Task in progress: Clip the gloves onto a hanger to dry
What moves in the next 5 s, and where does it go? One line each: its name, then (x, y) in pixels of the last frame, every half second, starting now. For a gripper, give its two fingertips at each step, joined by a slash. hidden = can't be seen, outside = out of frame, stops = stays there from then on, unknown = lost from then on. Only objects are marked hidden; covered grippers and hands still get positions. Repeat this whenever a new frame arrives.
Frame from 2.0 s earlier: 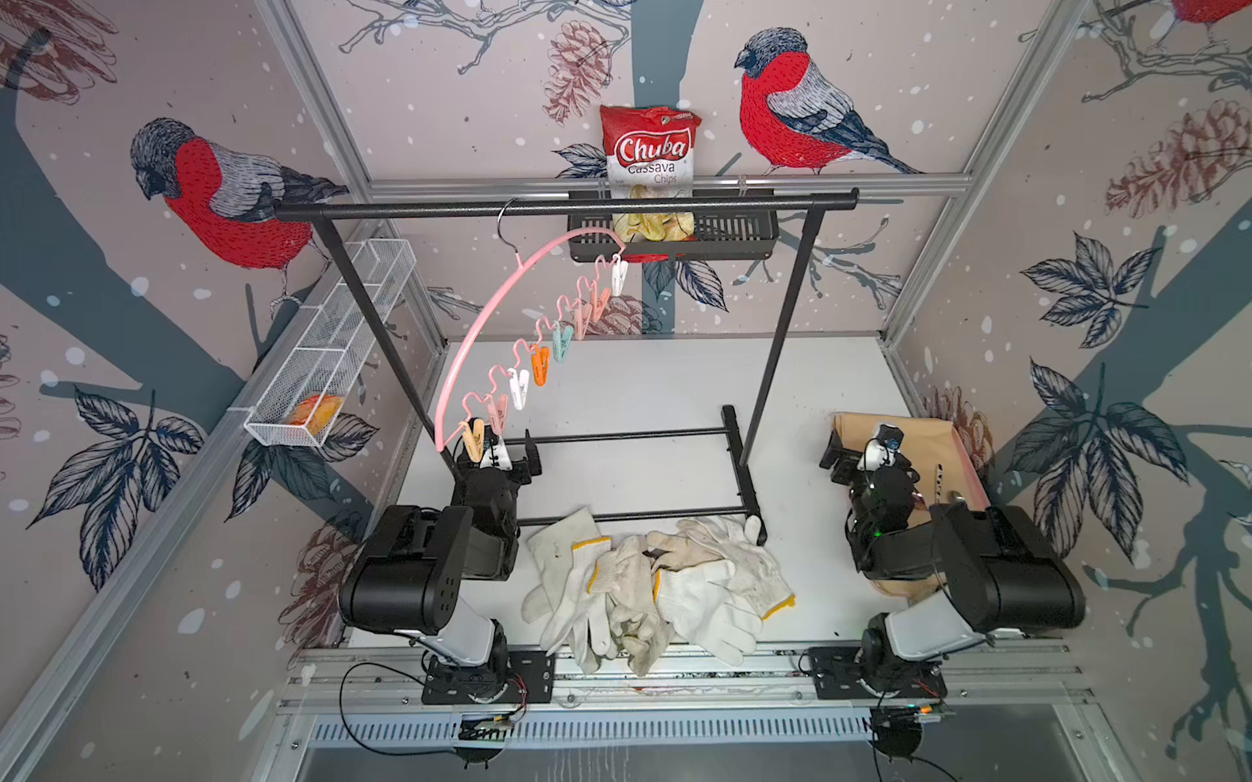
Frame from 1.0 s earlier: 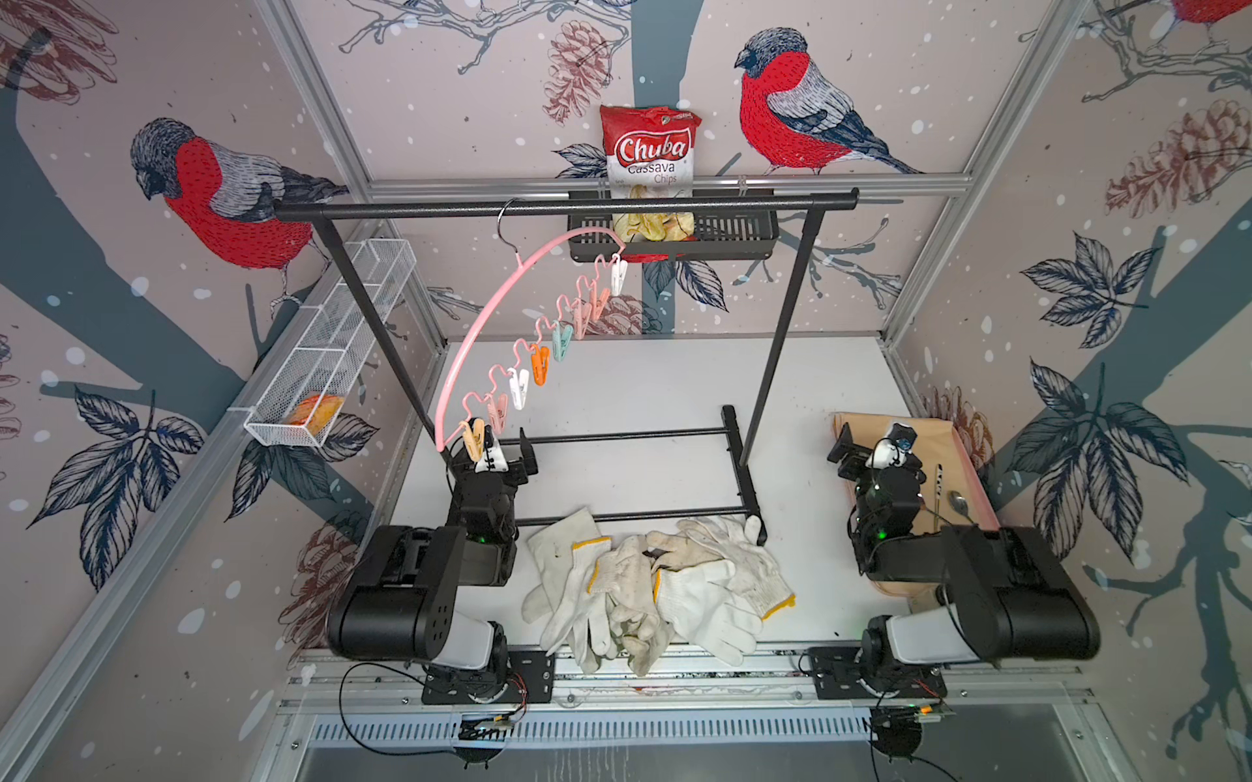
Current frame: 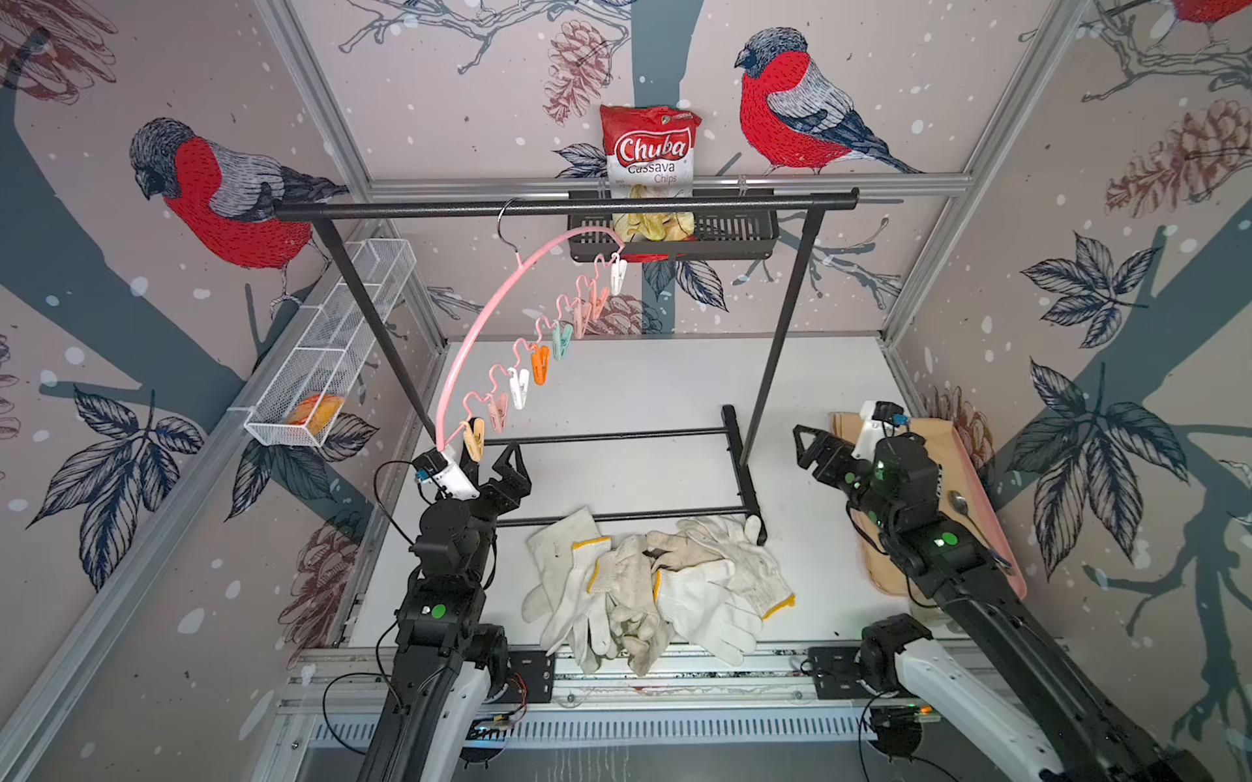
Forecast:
white glove with yellow cuff: (630, 583) (630, 583) (630, 583) (630, 583) (630, 583) (638, 562) (651, 528) (661, 501) (670, 487) (679, 472) (682, 471)
robot's left gripper: (476, 462)/(515, 444) (435, 458)/(484, 438) (448, 455)/(503, 457) (489, 456)/(539, 476) (514, 461)/(558, 486) (511, 462)/(553, 479) (523, 461)/(560, 473) (570, 468)/(600, 482) (632, 471)/(648, 477) (649, 464)/(662, 465) (655, 453)/(665, 451)
robot's right gripper: (800, 427)/(834, 443) (714, 487)/(753, 485) (646, 530)/(683, 508) (625, 556)/(654, 528) (621, 565)/(644, 537) (631, 552)/(640, 541) (662, 492)/(663, 491) (674, 465)/(675, 464) (703, 435)/(704, 435) (698, 436)/(699, 435) (691, 444)/(692, 443)

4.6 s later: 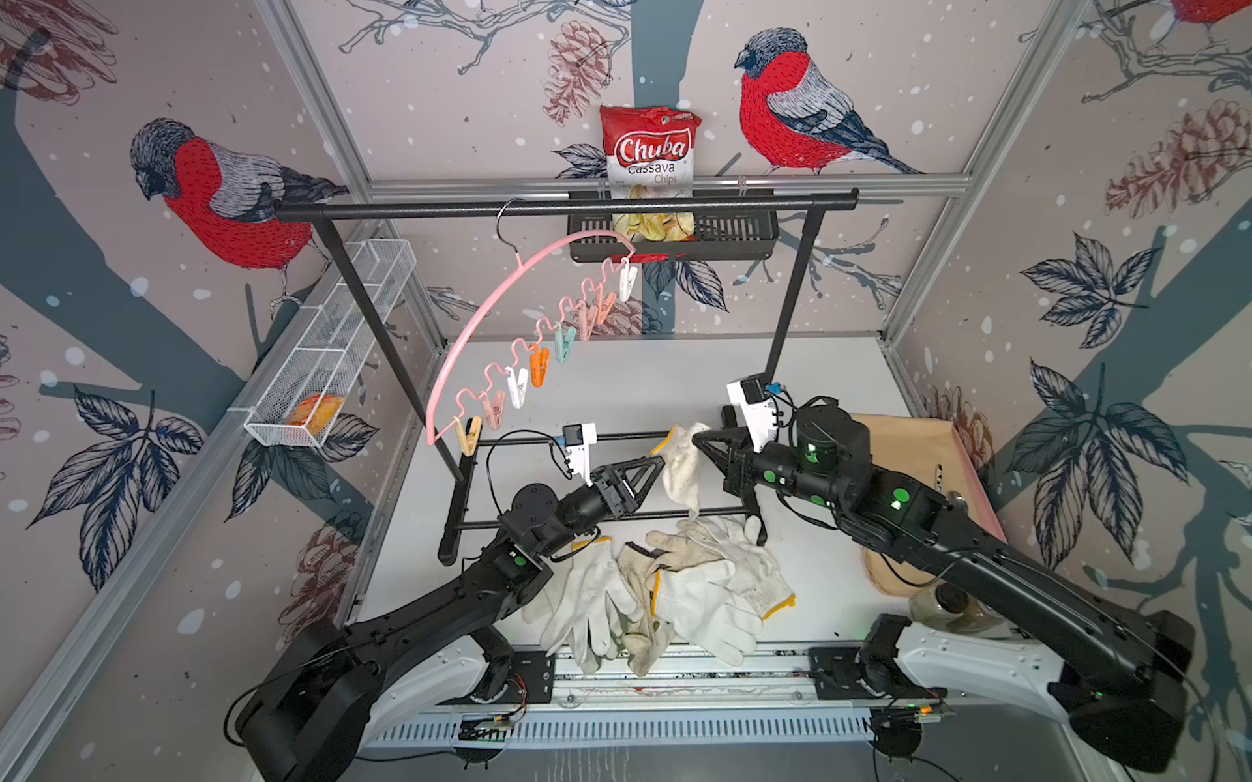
white glove with yellow cuff: (681, 469) (682, 471) (675, 471) (634, 461) (594, 452) (539, 444) (437, 448) (353, 456) (389, 445) (455, 429) (521, 414)
robot's left gripper: (649, 462)/(662, 462) (660, 451)/(666, 450) (667, 452)/(668, 452) (629, 456)/(630, 456) (615, 445)/(616, 445) (503, 416)/(506, 417) (385, 431)/(388, 431) (312, 446)/(316, 445) (419, 416)/(422, 416) (478, 400)/(481, 400) (537, 389)/(540, 390)
robot's right gripper: (696, 438)/(696, 438) (690, 446)/(691, 445) (690, 445)/(691, 445) (712, 421)/(737, 416) (673, 405)/(695, 402) (660, 398)/(684, 395) (655, 393)/(679, 391) (657, 385)/(681, 384) (662, 375)/(686, 375) (661, 366)/(683, 368) (654, 359)/(676, 360)

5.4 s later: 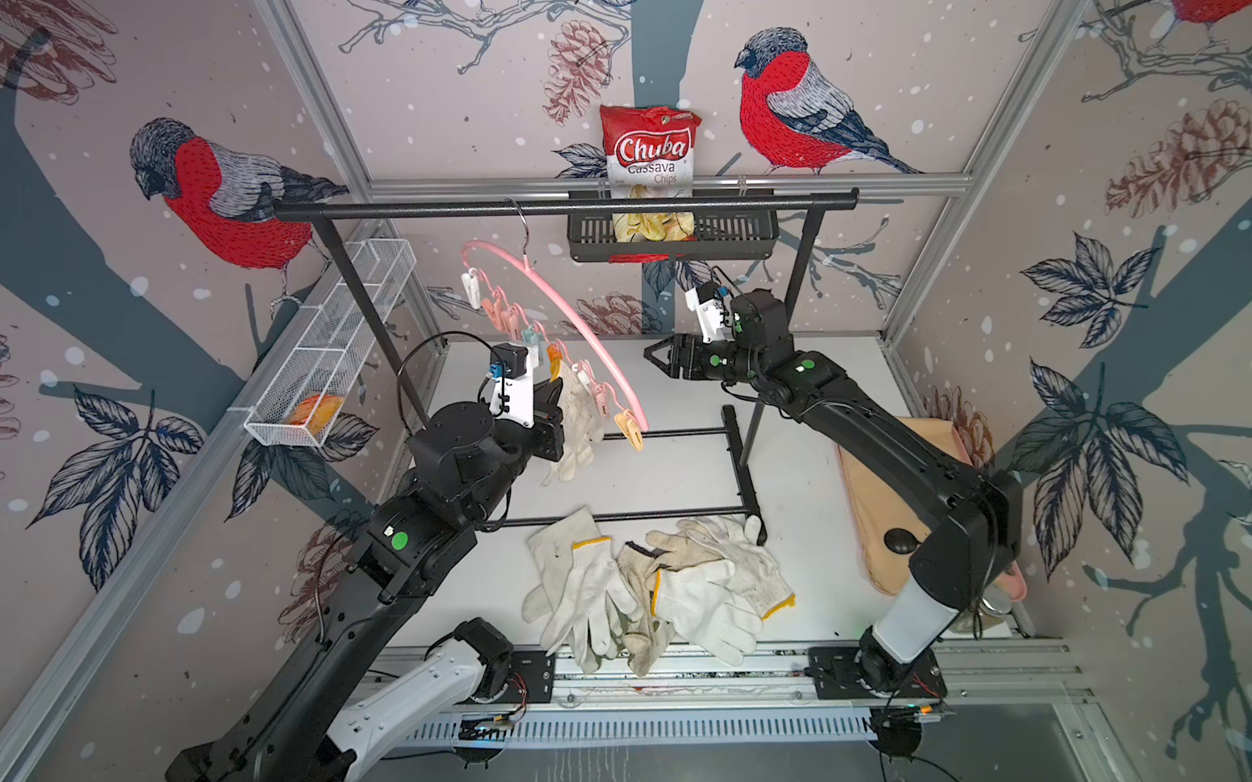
white glove with yellow cuff: (573, 414) (519, 416) (475, 398) (475, 379) (492, 362) (533, 349) (558, 342) (569, 349) (567, 342) (560, 313) (501, 315)
robot's left gripper: (558, 381)/(561, 382) (510, 383)/(512, 383) (472, 372)/(475, 371) (466, 344)/(468, 343) (510, 330)/(511, 331) (523, 319)/(525, 319) (540, 317)/(541, 318) (546, 321)/(547, 322) (543, 315)/(545, 316) (532, 292)/(534, 292) (503, 282)/(505, 283)
robot's right gripper: (646, 353)/(668, 355) (630, 338)/(653, 339) (618, 314)/(641, 315) (606, 317)/(625, 316) (605, 322)/(624, 318) (613, 306)/(632, 302) (626, 306)/(648, 305) (629, 300)/(651, 299) (610, 287)/(631, 285) stops

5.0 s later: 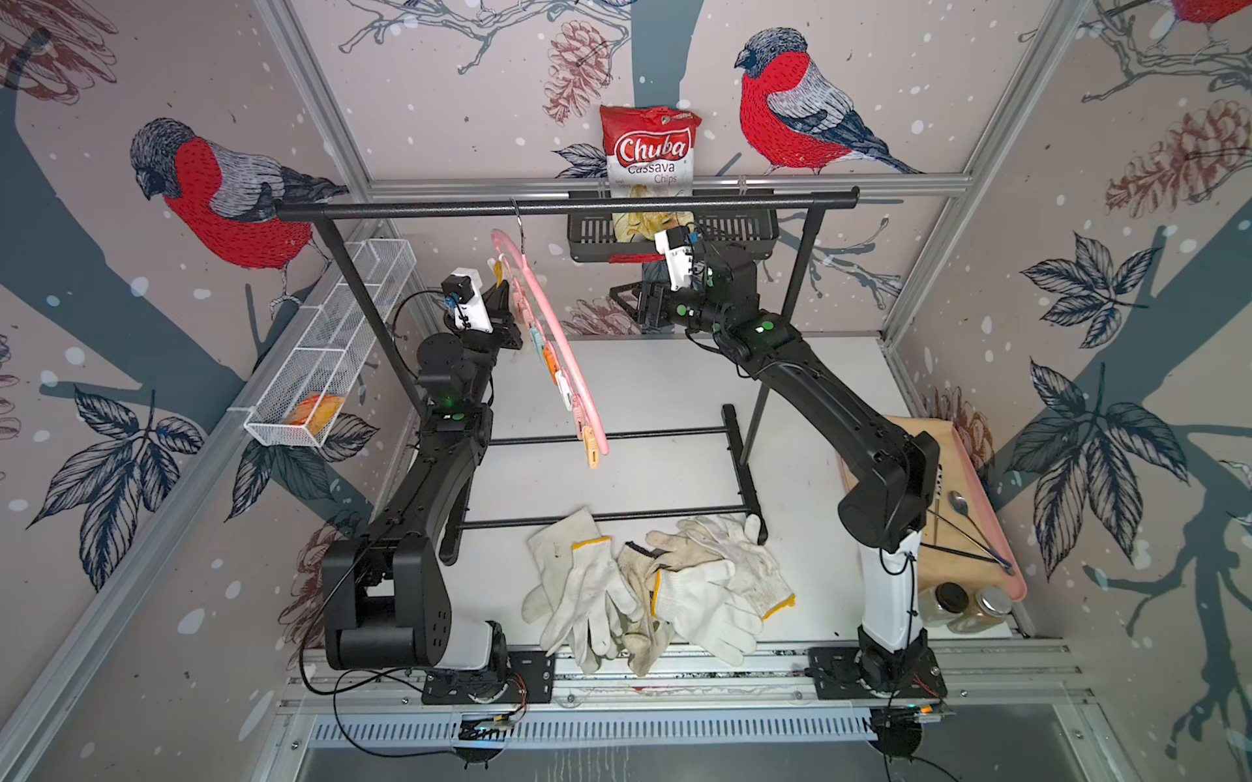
white glove with yellow cuff: (501, 315) (512, 295) (571, 276) (598, 276) (611, 280) (615, 280) (621, 281) stops
robot's left gripper: (503, 282)/(505, 283) (510, 266)/(512, 266) (551, 250)/(554, 251) (579, 245)/(581, 246) (587, 245)/(589, 246) (596, 246)/(597, 247) (608, 247)/(610, 248) stops
robot's right gripper: (610, 292)/(631, 290) (610, 292)/(630, 289) (613, 290)/(633, 287) (629, 284)/(651, 281) (629, 273)/(654, 269) (625, 270)/(651, 266) (621, 269)/(647, 264) (628, 274)/(651, 270) stops

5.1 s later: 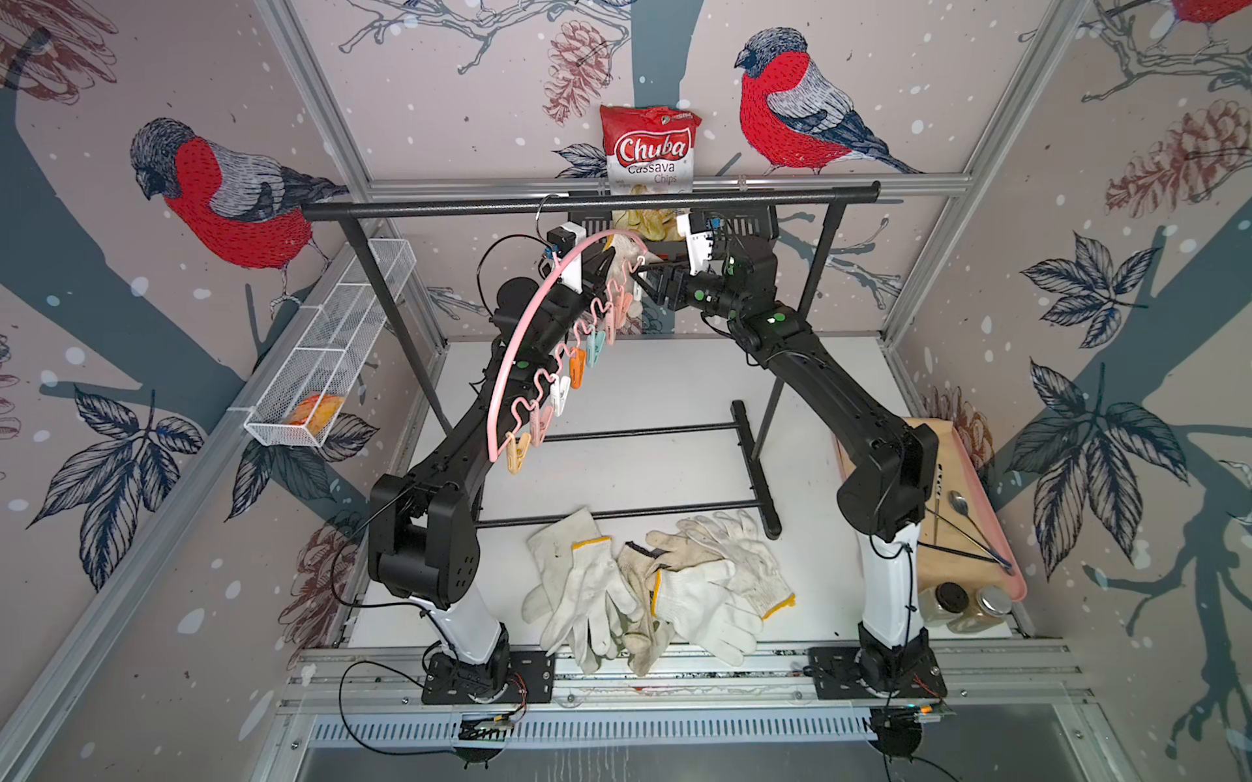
white glove with yellow cuff: (628, 280) (628, 282) (628, 282) (624, 291) (620, 319) (628, 336) (635, 336) stops
robot's left gripper: (610, 248)/(612, 249) (611, 248)/(613, 249) (611, 248)/(613, 249) (611, 258)/(613, 258) (604, 288)/(605, 289) (625, 310)/(625, 311) (630, 313)/(631, 314) (632, 306)/(633, 308) stops

